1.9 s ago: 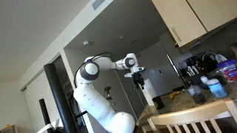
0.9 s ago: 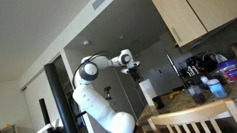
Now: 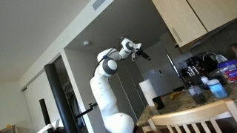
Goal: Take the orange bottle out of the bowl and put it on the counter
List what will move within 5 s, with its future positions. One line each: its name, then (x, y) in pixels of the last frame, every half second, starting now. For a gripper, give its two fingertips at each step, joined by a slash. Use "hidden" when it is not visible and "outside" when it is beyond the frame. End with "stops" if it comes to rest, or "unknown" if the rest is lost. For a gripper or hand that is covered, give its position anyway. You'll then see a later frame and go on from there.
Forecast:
gripper: (151, 59)/(149, 57) (163, 60)/(162, 58) (175, 62)/(175, 58) (194, 64)/(194, 59) (181, 73)/(181, 69) (197, 64)/(195, 61) (205, 61)/(203, 57) (202, 64)/(200, 60) (200, 65)/(196, 62) (201, 65)/(197, 62) (214, 74)/(209, 72)

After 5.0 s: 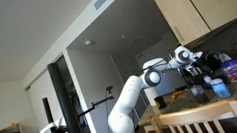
gripper: (214, 74)/(209, 72) (216, 69)/(211, 66) (213, 72)/(207, 69) (210, 74)/(204, 71) (210, 76)/(204, 73) (209, 77)/(203, 74) (207, 78)/(202, 75) (209, 78)/(203, 75) (209, 78)/(204, 76) stops

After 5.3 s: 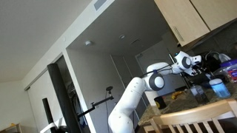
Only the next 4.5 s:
pill bottle with white cap: (208, 76) (191, 65) (173, 54) (168, 48) (175, 61) (180, 74) (185, 86) (186, 89) stops
gripper: (210, 73)/(206, 72) (184, 58)/(180, 58) (166, 51)/(163, 51) (166, 46)/(164, 47) (171, 55)/(168, 57) (182, 73)/(179, 75) (186, 84)/(183, 85) (186, 85)/(182, 86) (183, 78)/(177, 78) (180, 57)/(175, 60)

